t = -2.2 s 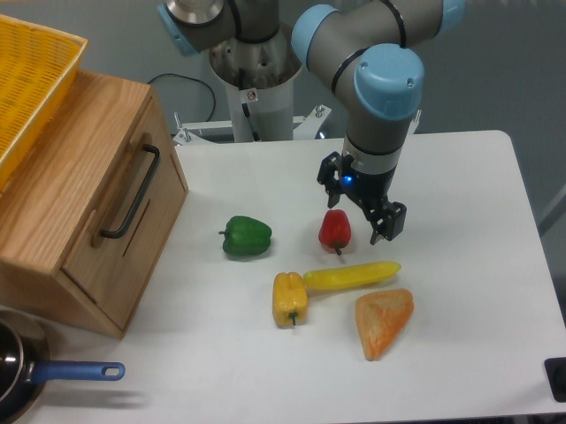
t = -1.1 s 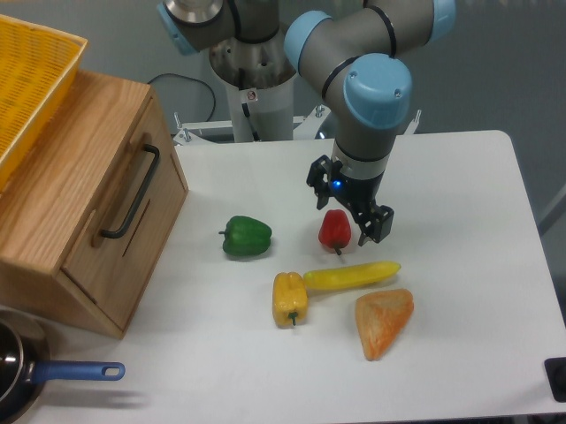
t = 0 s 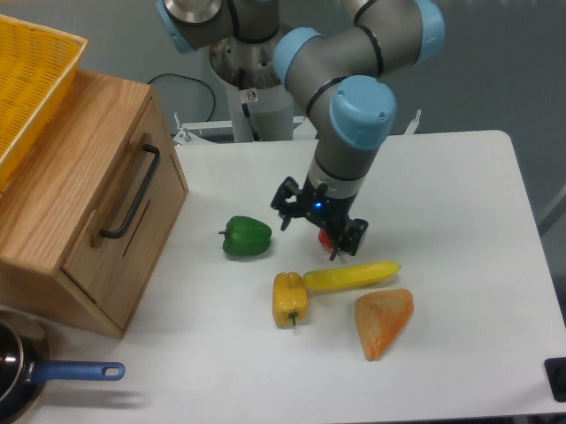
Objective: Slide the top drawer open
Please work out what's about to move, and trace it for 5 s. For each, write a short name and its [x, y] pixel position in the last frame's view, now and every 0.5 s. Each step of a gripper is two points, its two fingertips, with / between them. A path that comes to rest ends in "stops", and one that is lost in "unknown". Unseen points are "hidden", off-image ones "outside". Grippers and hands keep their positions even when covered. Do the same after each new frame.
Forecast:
gripper: [334, 255]/[289, 227] [295, 258]/[248, 234] [267, 256]/[219, 232] [246, 242]/[197, 217] [241, 222]/[189, 203] [213, 219]/[161, 198] [203, 216]/[151, 195] [193, 214]/[140, 192] stops

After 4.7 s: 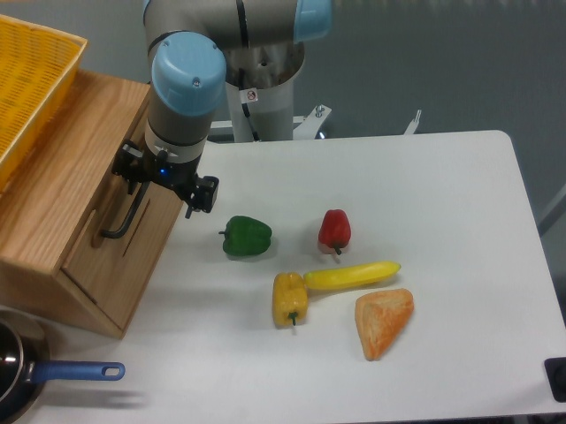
wooden drawer with black handle: [55, 189] [55, 189] [55, 189] [61, 191] [67, 193] [85, 197] [101, 201] [117, 205] [127, 208] [141, 212] [151, 214]
gripper: [188, 213]/[136, 192] [189, 214]/[137, 193] [189, 215]/[137, 194] [192, 217]/[140, 196] [202, 222]/[150, 202] [219, 223]/[167, 204] [237, 224]/[184, 205] [254, 224]/[201, 206] [262, 222]/[209, 206] [281, 221]/[227, 207] [293, 220]/[239, 205]

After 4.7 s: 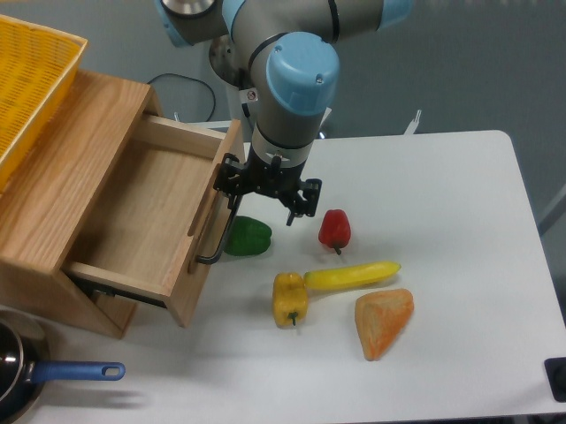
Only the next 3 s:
wooden drawer with black handle: [148, 214] [153, 215] [159, 216] stops
gripper: [288, 220]/[235, 205] [295, 220]/[242, 205] [303, 220]/[250, 204] [303, 219]/[249, 203] [304, 215]/[249, 199] [336, 211]/[283, 188] [358, 215]/[315, 180]

